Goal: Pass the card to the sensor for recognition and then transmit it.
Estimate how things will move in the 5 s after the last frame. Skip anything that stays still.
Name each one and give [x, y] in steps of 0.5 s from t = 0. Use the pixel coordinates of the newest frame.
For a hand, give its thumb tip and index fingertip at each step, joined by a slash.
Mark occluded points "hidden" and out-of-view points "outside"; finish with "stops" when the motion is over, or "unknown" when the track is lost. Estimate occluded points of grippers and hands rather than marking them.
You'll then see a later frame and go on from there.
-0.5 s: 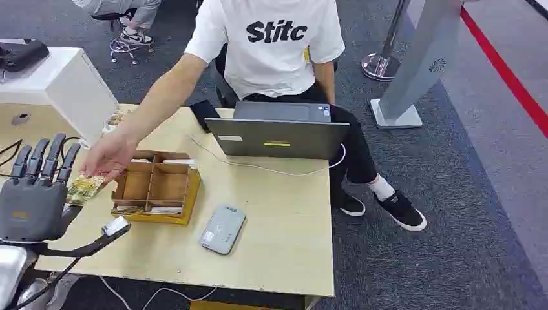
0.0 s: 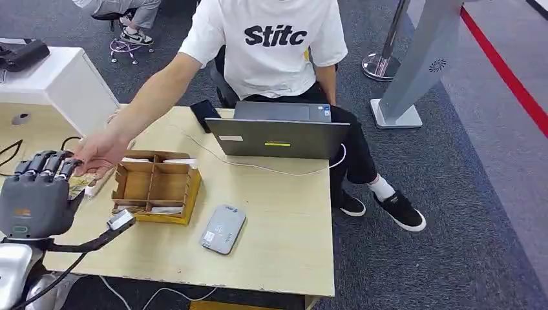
yellow-green patterned card: [79, 184] hidden hidden hidden [200, 229] hidden [145, 138] [166, 125] [166, 120] [163, 119] [162, 120]
grey robot hand: [83, 191]/[80, 163] [129, 205]/[127, 182] [175, 219]/[175, 202] [203, 230]/[205, 216] [203, 226]/[207, 213] [178, 190]/[179, 176] [152, 163]/[152, 138] [178, 196]/[183, 148] [197, 245]/[209, 195] [152, 233]/[156, 182] [132, 229]/[132, 181]
human hand on the left: [75, 168]/[78, 175] [102, 137]/[99, 142] [128, 105]/[121, 109] [143, 89]/[134, 92] [150, 98]/[142, 104] [152, 120]/[150, 128] [145, 132]/[147, 140] [165, 120]/[157, 125] [164, 116]/[157, 121] [158, 115]/[149, 119] [157, 110]/[140, 116]
human hand on the right: outside outside outside [357, 129]/[362, 134] [348, 117]/[352, 122] outside [328, 106]/[332, 111] outside outside [321, 99]/[326, 104] [315, 92]/[322, 100]

